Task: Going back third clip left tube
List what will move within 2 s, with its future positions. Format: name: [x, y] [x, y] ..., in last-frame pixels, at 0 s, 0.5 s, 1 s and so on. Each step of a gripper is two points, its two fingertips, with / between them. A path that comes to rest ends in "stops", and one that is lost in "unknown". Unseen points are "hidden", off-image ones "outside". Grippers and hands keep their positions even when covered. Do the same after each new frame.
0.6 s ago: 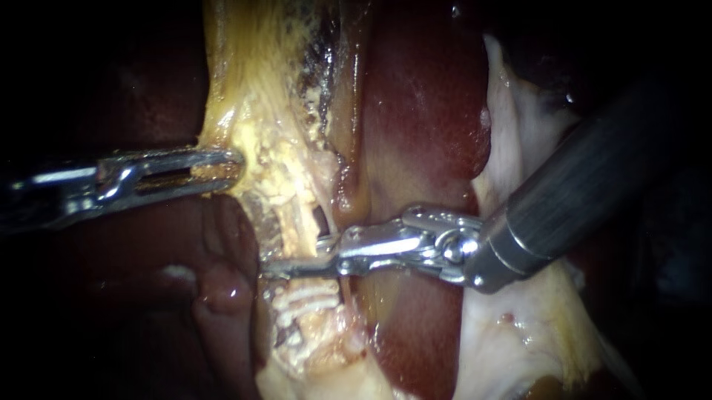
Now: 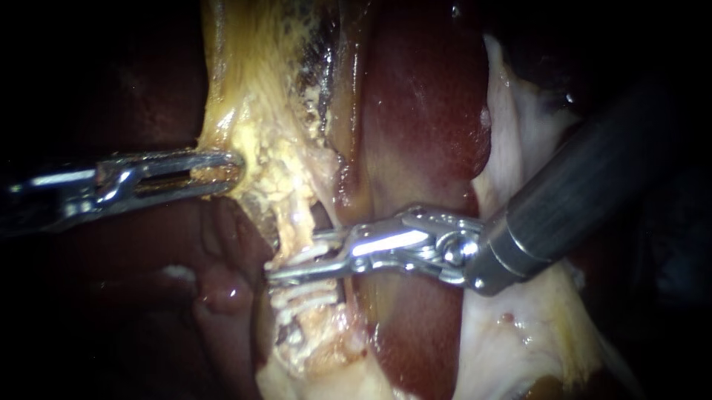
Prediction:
white surgical clip: [299, 257] [300, 254] [301, 251] [305, 249] [316, 247]
yellowish gallbladder with duct: [279, 129] [279, 130] [280, 130] [288, 129] [308, 126]
left gripper: [240, 160]/[238, 181] [240, 160]/[237, 182] [241, 160]/[239, 182] [257, 159]/[253, 180] [290, 152]/[287, 172]
right gripper: [268, 244]/[268, 278] [330, 215]/[335, 267] [386, 191]/[396, 258] [414, 184]/[425, 259] [413, 184]/[424, 260]

